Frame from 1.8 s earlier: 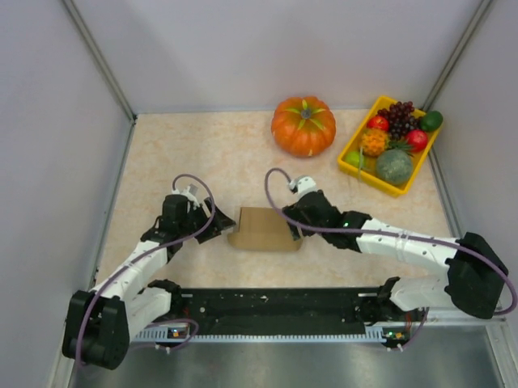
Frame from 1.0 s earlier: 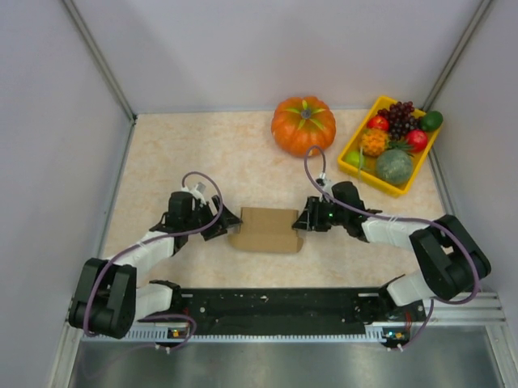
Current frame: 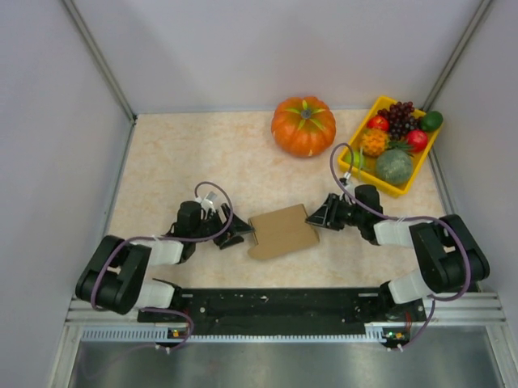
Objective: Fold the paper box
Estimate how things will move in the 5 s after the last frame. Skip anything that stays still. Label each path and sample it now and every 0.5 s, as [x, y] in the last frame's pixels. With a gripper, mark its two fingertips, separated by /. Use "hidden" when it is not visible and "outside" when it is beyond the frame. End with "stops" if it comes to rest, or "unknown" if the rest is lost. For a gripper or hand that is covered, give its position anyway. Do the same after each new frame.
brown cardboard box: [283, 232] [288, 227] [293, 223] [295, 220] [295, 220] [292, 222] [262, 216] [258, 230] [255, 228] [252, 230] [250, 226]
robot's left gripper: [244, 238]/[254, 228] [250, 243]/[260, 232] [258, 238]/[267, 226] [258, 236]/[265, 225] [272, 225]/[279, 216] [275, 224]/[279, 217] [247, 220]/[250, 210] [241, 238]/[241, 223] [240, 242]/[237, 217] [239, 240]/[236, 222] [237, 236]/[234, 221]
robot's right gripper: [307, 219]/[313, 221] [313, 215]/[318, 218] [317, 212]/[321, 214] [318, 210]/[322, 213] [318, 210]/[322, 213] [312, 215]/[325, 220] [272, 244]/[289, 216] [255, 246]/[262, 217] [255, 236]/[258, 221] [256, 246]/[260, 221] [251, 244]/[256, 216]

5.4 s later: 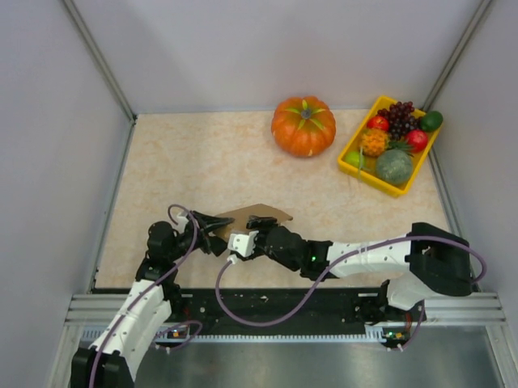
brown cardboard box: [252, 225] [277, 227] [291, 238] [293, 241] [294, 242] stops
robot's left gripper: [238, 235]/[234, 219] [233, 226]/[234, 208] [213, 219]/[223, 215] [214, 227]/[225, 223] [233, 233]/[245, 233] [244, 218]/[255, 223] [254, 219]/[265, 227] [263, 222]/[267, 225] [261, 224]/[271, 229] [265, 227]/[265, 228] [268, 227]/[268, 227]
robot's right gripper: [247, 232]/[250, 216] [271, 233]/[274, 218] [287, 242]/[289, 228] [286, 253]/[289, 233] [291, 253]/[296, 230] [297, 250]/[301, 233] stops

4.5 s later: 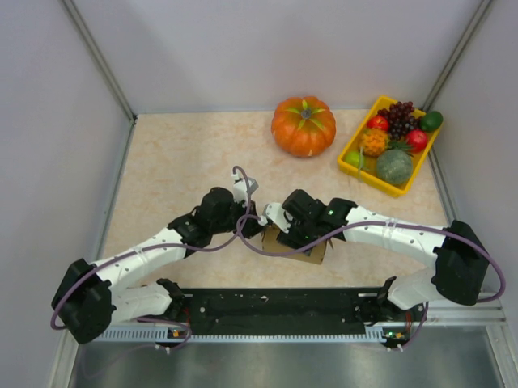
robot's right gripper: [297, 249]/[301, 235] [298, 249]/[302, 235] [297, 249]/[301, 235] [288, 245]/[301, 223] [325, 238]/[339, 236] [330, 252]/[337, 251] [331, 251]/[331, 251] [329, 251]/[329, 251] [328, 247]/[328, 247] [330, 251]/[330, 251] [328, 247]/[336, 247]

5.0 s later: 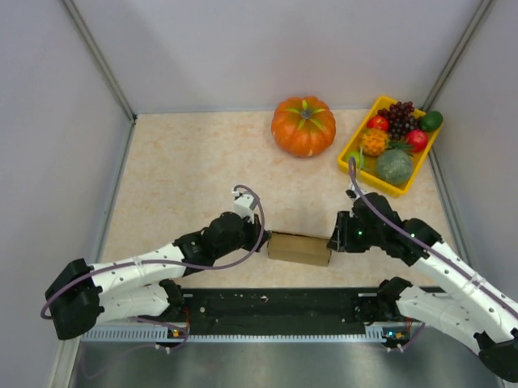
brown cardboard box: [299, 248] [300, 248] [301, 248] [302, 248] [303, 246] [303, 246] [303, 247] [303, 247] [305, 247] [304, 245] [292, 226]
robot's left gripper: [270, 236]/[270, 236] [270, 237]/[270, 237] [271, 239]/[271, 239] [260, 241]/[272, 246] [281, 232]/[281, 232] [274, 252]/[274, 252] [289, 221]/[291, 222] [285, 241]/[286, 241] [263, 217]/[281, 223] [273, 238]/[281, 240] [267, 220]/[273, 222]
robot's right gripper: [328, 245]/[336, 245] [304, 217]/[306, 218] [296, 234]/[296, 234] [298, 236]/[298, 236] [298, 236]/[298, 236] [312, 217]/[312, 217] [317, 240]/[317, 240] [321, 245]/[321, 246] [329, 233]/[337, 236] [326, 244]/[337, 247] [319, 231]/[324, 231]

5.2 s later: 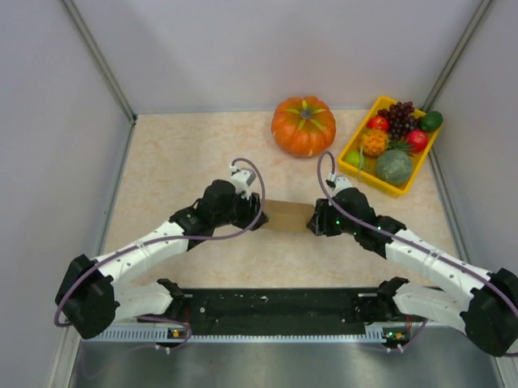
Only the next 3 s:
brown cardboard box: [287, 217] [284, 230] [282, 230] [272, 223] [229, 230] [188, 256] [184, 262]
robot's left gripper: [257, 215]/[268, 219] [246, 223]/[267, 236] [282, 225]/[293, 249] [279, 224]/[288, 235] [223, 221]/[233, 222] [190, 244]/[199, 243] [189, 250]/[197, 250]
robot's right gripper: [308, 225]/[318, 223] [313, 232]/[331, 231] [349, 216]/[365, 215] [355, 221]/[372, 220] [348, 222]/[366, 220] stops

